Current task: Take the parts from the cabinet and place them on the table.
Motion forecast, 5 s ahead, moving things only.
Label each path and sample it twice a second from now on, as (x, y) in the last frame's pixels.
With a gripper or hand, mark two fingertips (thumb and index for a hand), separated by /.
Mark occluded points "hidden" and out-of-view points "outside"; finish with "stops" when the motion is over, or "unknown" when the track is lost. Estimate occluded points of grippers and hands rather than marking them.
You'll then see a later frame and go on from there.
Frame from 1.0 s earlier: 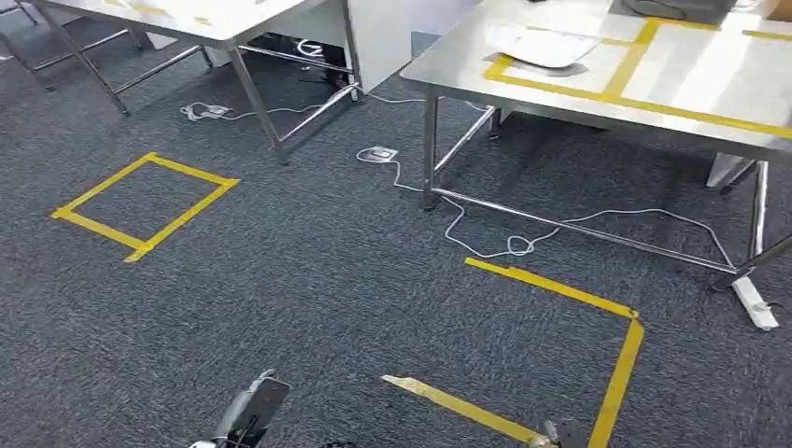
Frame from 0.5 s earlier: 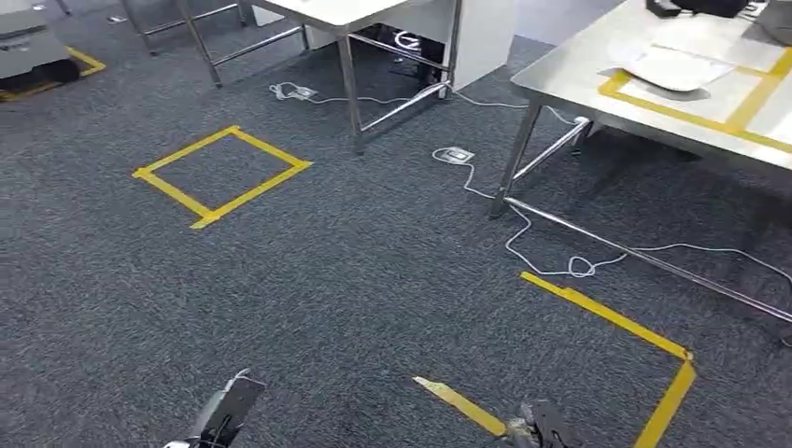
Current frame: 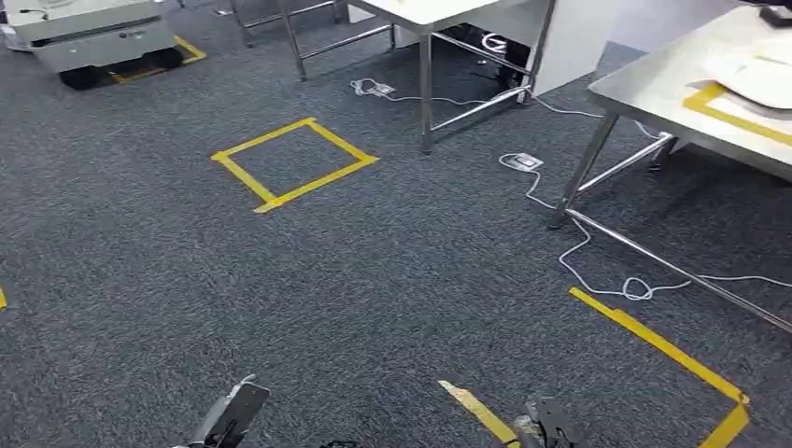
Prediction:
left gripper: (261, 387)/(250, 377) (254, 392)/(238, 389) (257, 397)/(244, 391) (251, 391)/(236, 385) (257, 391)/(249, 385) (256, 391)/(249, 384) (255, 391)/(250, 384) stops
right gripper: (547, 398)/(532, 402) (542, 400)/(528, 406) (537, 401)/(525, 408) (536, 400)/(526, 407) (542, 406)/(531, 413) (544, 408)/(533, 416) (547, 410)/(535, 418) (543, 413)/(532, 419) (544, 414)/(533, 421) (540, 415)/(527, 421) (538, 411)/(526, 419)
left hand: outside outside outside outside outside outside outside (27, 7)/(28, 21) (65, 36)/(75, 47) (170, 20)/(181, 29) (283, 9)/(291, 19)

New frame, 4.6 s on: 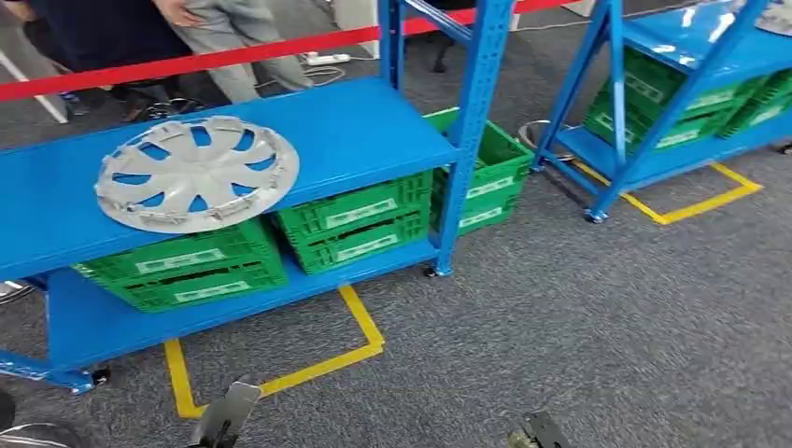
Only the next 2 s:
left hand: (194, 14)/(204, 24) (305, 8)/(312, 18) (411, 4)/(417, 14) (505, 9)/(510, 20) (594, 21)/(595, 33)

